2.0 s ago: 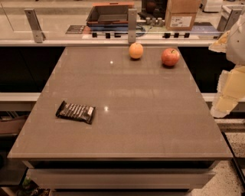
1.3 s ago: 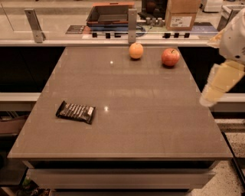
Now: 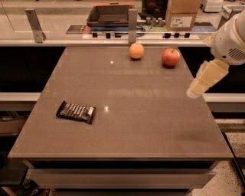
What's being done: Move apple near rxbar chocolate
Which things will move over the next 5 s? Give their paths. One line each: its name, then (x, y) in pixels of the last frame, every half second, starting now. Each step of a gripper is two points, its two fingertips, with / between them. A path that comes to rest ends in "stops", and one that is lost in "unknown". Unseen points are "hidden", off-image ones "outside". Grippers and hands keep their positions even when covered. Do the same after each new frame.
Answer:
robot gripper: (191, 95)/(204, 42) (181, 81)/(201, 35) (173, 69)/(197, 31) (166, 62)/(191, 30) (162, 62)/(186, 33) (158, 61)/(182, 37) (155, 62)/(177, 40) (157, 63)/(176, 43) (161, 61)/(171, 51) stops

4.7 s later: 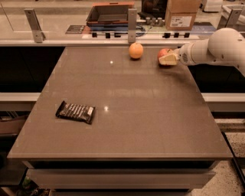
red apple: (167, 57) (166, 57) (166, 56) (172, 49) (177, 46) (174, 50) (170, 55) (164, 62) (152, 75) (139, 88) (125, 101)
robot gripper: (160, 60)/(171, 51) (160, 60)/(170, 51) (160, 59)/(170, 50) (166, 53)/(176, 43) (172, 50)/(181, 40) (170, 55)/(179, 44) (167, 61)/(176, 48) (162, 70)/(170, 53) (149, 84)/(159, 64) (134, 98)/(146, 77) (119, 113)/(132, 89)

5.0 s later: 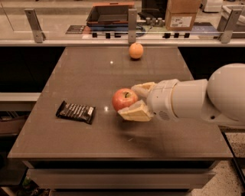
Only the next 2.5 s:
red apple: (125, 101) (122, 105) (118, 110) (116, 112) stops
robot gripper: (119, 113)/(132, 89) (116, 117)/(128, 93) (113, 121)/(124, 97) (110, 124)/(121, 99) stops

